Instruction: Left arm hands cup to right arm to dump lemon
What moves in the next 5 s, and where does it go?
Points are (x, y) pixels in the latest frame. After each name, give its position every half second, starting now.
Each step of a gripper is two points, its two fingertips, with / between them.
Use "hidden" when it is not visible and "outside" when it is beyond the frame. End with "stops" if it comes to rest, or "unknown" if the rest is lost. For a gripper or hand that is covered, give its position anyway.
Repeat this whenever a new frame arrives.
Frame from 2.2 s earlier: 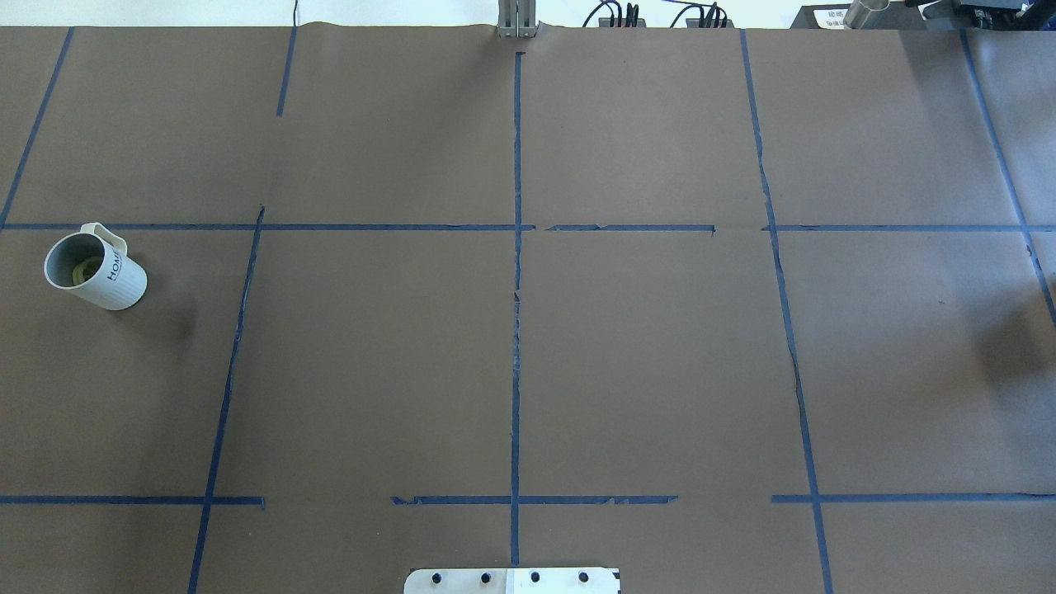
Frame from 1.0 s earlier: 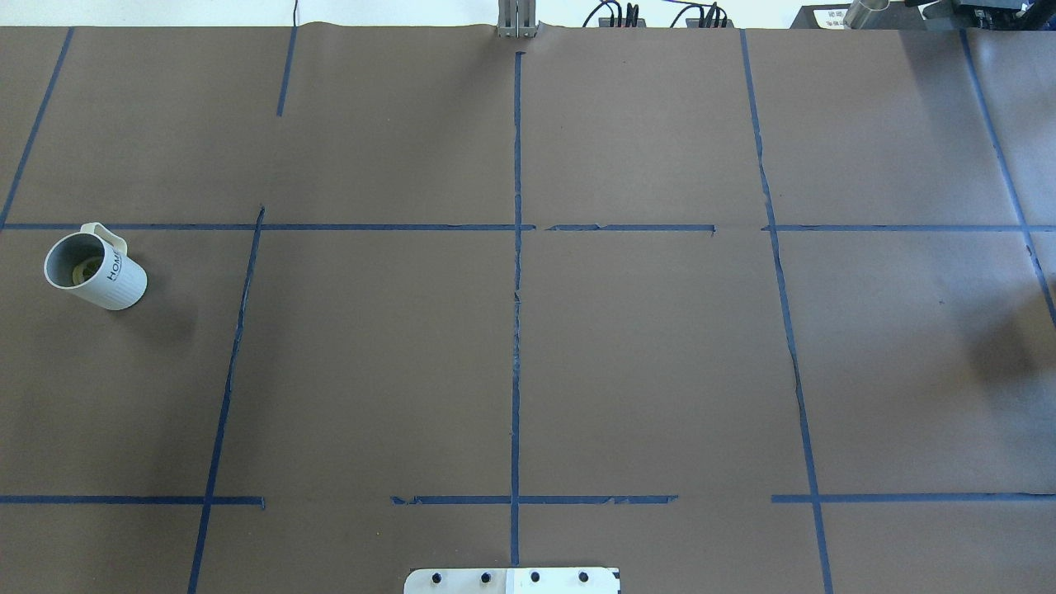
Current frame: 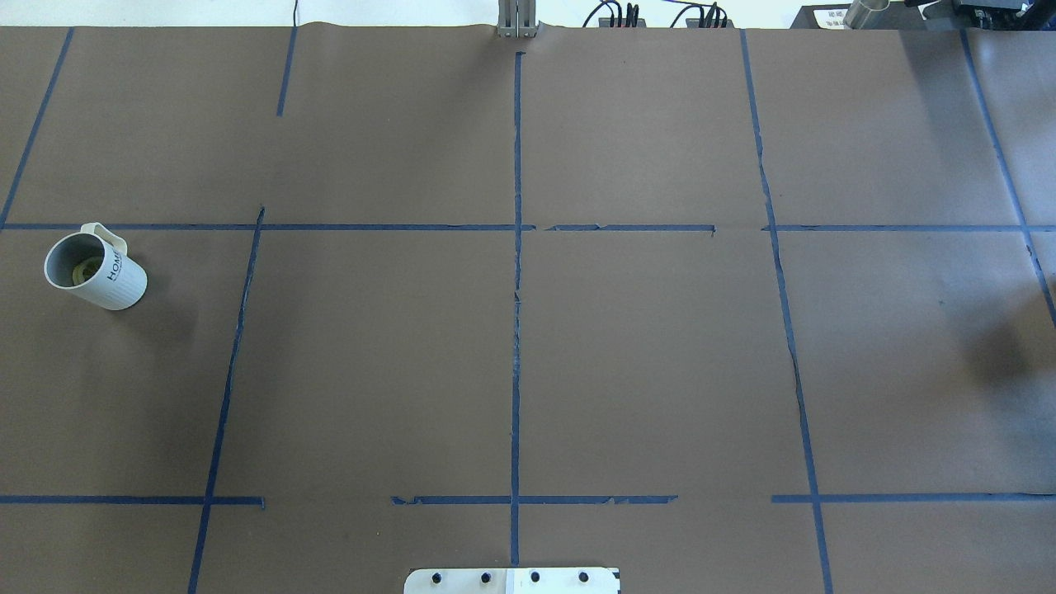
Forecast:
white mug: (97, 271) (97, 271) (97, 271) (97, 271) (96, 269) (96, 270) (95, 271) (95, 270) (108, 266) (121, 223) (177, 198)
lemon slice: (86, 271) (86, 271) (86, 271) (86, 271) (83, 271) (82, 272) (82, 272) (82, 272) (95, 268) (106, 225) (160, 201)
robot's left gripper: outside outside/(17, 227) outside/(55, 245) (5, 260)/(69, 258) (33, 265)/(55, 265) (37, 264)/(59, 264) (42, 267)/(63, 267) (51, 267)/(57, 267) (65, 262)/(67, 262) (71, 221)/(74, 221) (111, 187)/(114, 187)
robot's right gripper: outside outside outside outside outside outside outside outside outside (1030, 201)/outside (879, 166)/(918, 138)

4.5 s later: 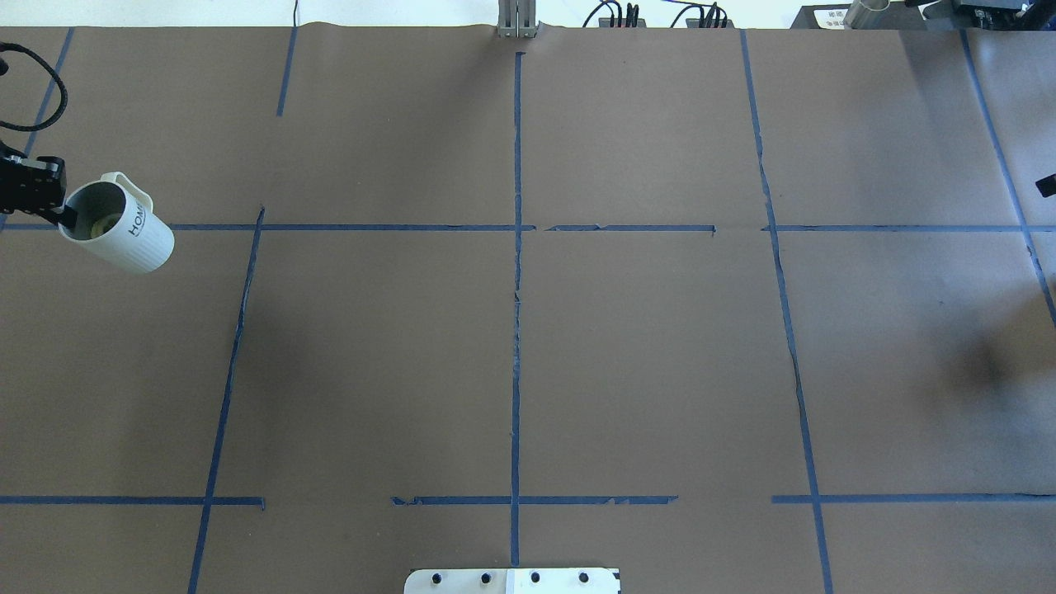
white mug: (119, 224) (174, 199) (230, 174) (299, 153) (374, 133) (425, 126) (480, 147) (497, 157) (518, 199) (535, 239) (541, 254)
lemon slice: (104, 226) (157, 202) (211, 178) hidden hidden hidden hidden hidden hidden hidden hidden
robot's left gripper: (70, 224)/(72, 223) (109, 188)/(112, 188) (177, 172)/(180, 171) (263, 156)/(265, 154) (333, 135)/(336, 133) (404, 129)/(406, 127) (443, 147)/(446, 146) (456, 156)/(459, 155) (477, 200)/(480, 198) (493, 236)/(496, 235) (497, 253)/(500, 252)
robot's right gripper: (1036, 202)/outside (885, 167)/(925, 139) (741, 160)/(787, 137) (631, 189)/(687, 163) (561, 246)/(627, 220) (516, 284)/(590, 256) (504, 294)/(581, 266) stops

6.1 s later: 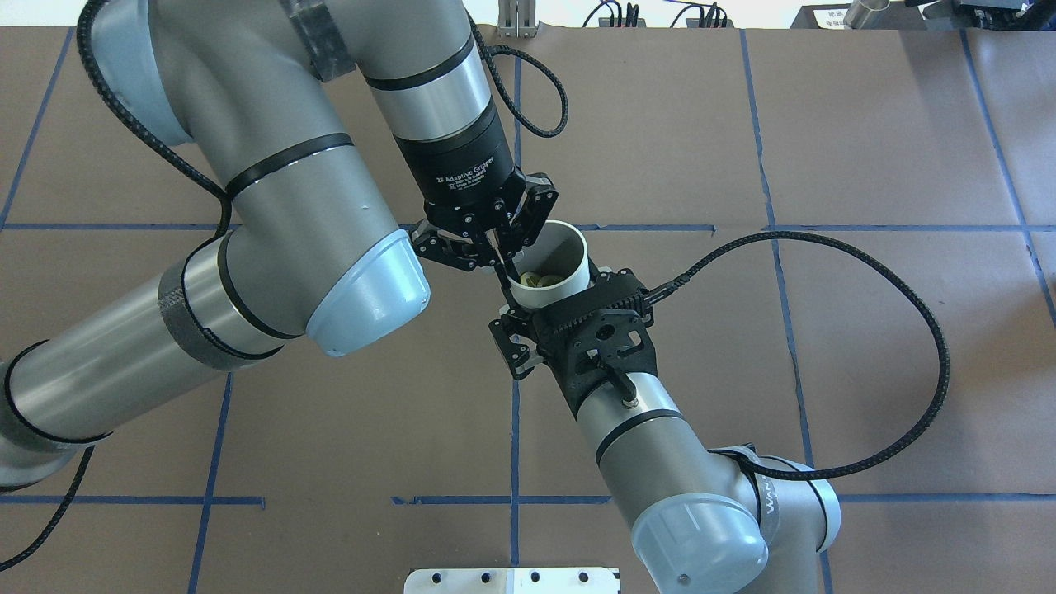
white mug: (548, 272) (546, 274) (544, 276) (595, 265) (669, 250) (750, 243) (843, 247) (928, 244) (998, 240) (1043, 238) hidden
robot's left gripper: (508, 281)/(511, 280) (505, 283)/(510, 281) (446, 283)/(513, 255) (341, 206)/(422, 170) (209, 200)/(286, 177) (104, 196)/(180, 190) outside/(22, 213) outside outside outside outside
robot's right gripper: (508, 290)/(580, 263) (508, 293)/(575, 267) (506, 295)/(573, 270) (512, 283)/(581, 263) (585, 260)/(650, 253) (718, 257)/(777, 253) (798, 262)/(849, 260) (888, 253)/(927, 255) (995, 231)/(1021, 242) outside outside

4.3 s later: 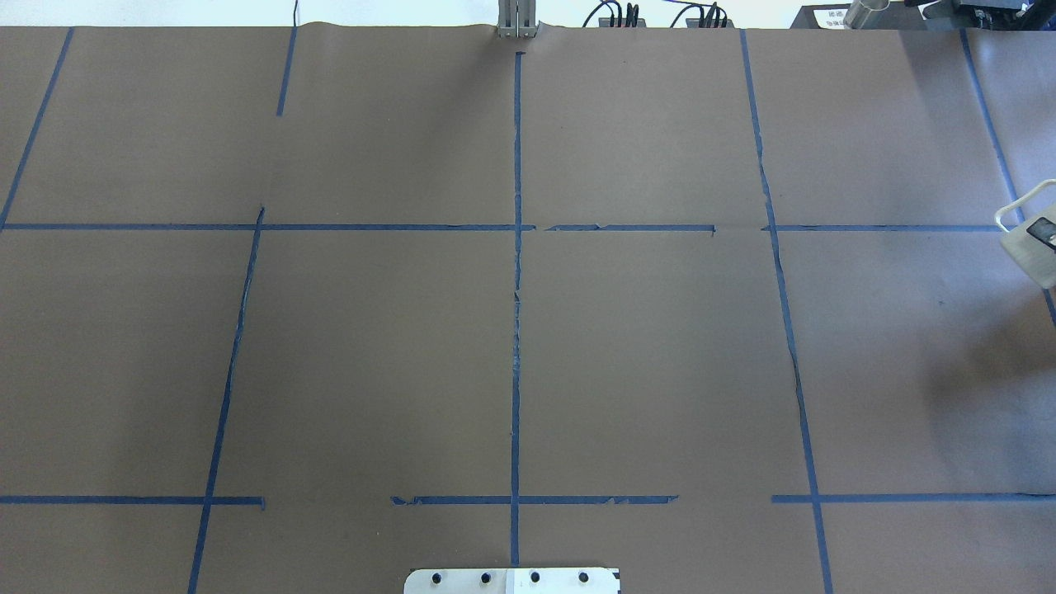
robot's right gripper: (1052, 236)/outside outside outside outside outside outside outside outside outside outside outside

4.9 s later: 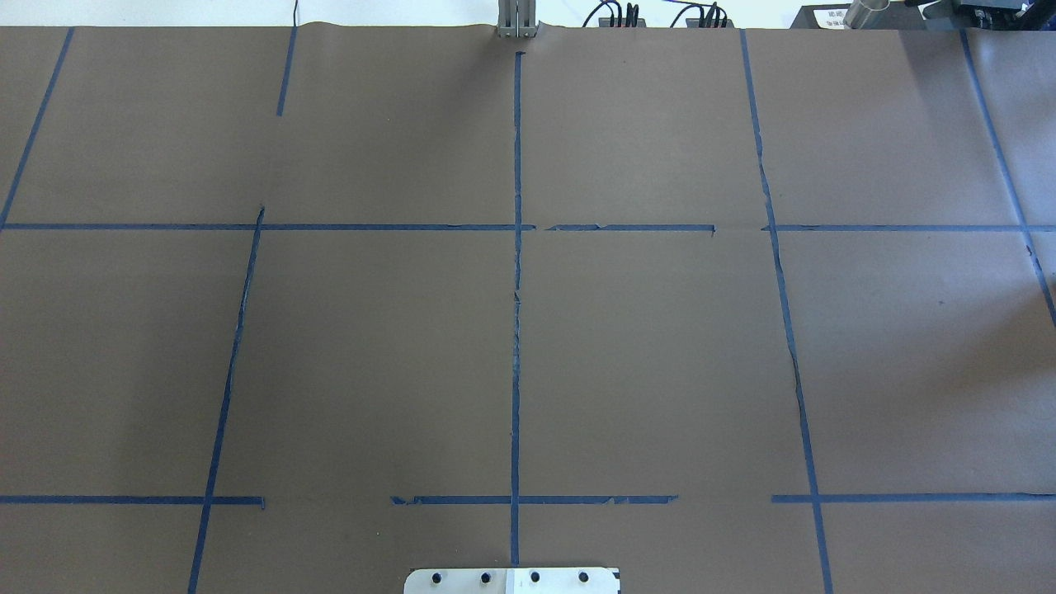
white mug: hidden hidden hidden hidden hidden (964, 125) (801, 132) (684, 132) (593, 139) (549, 153) (521, 173)
robot's left gripper: outside outside outside outside outside outside outside/(69, 171) (105, 169)/(183, 178) (180, 151)/(259, 151) (287, 152)/(366, 139) (359, 158)/(434, 136)
robot's right gripper: outside outside outside outside outside (899, 138)/(935, 148) (760, 148)/(808, 147) (640, 160)/(698, 142) (562, 162)/(622, 142) (510, 177)/(572, 167) (476, 203)/(537, 194)

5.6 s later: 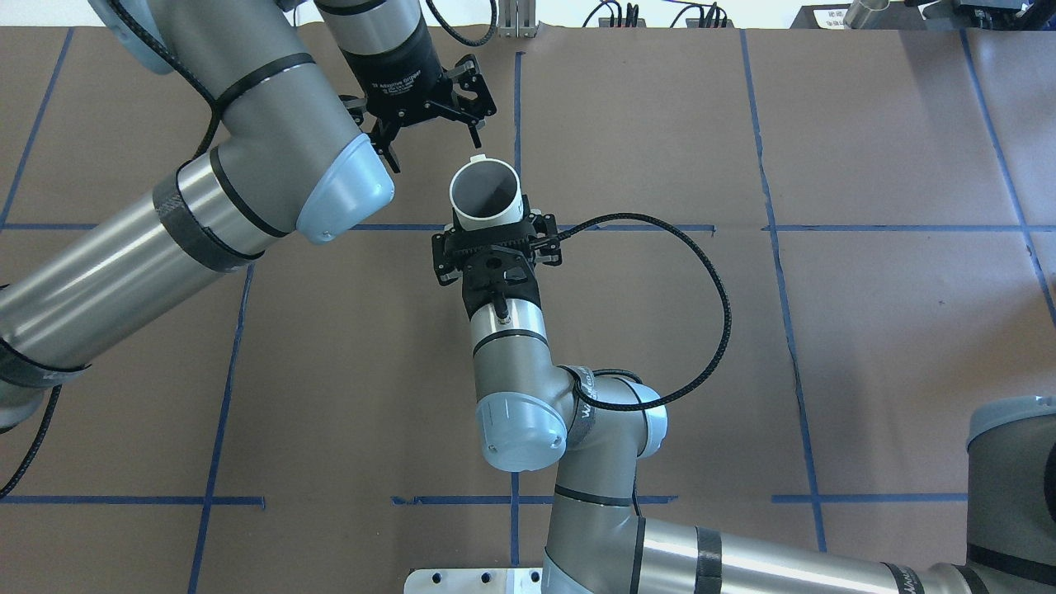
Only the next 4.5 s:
robot's left gripper: (407, 178)/(479, 156) (399, 197)/(470, 176) (402, 206)/(474, 186) (414, 219)/(484, 200) (427, 220)/(479, 206) (449, 217)/(461, 214) (449, 216)/(460, 214) stops
robot's right gripper: (458, 213)/(519, 203) (457, 207)/(518, 196) (459, 199)/(521, 188) (459, 200)/(521, 189) (462, 214)/(523, 203) (461, 226)/(522, 215) (458, 224)/(518, 213) (458, 225)/(519, 213) (463, 228)/(531, 215) (456, 240)/(525, 226)

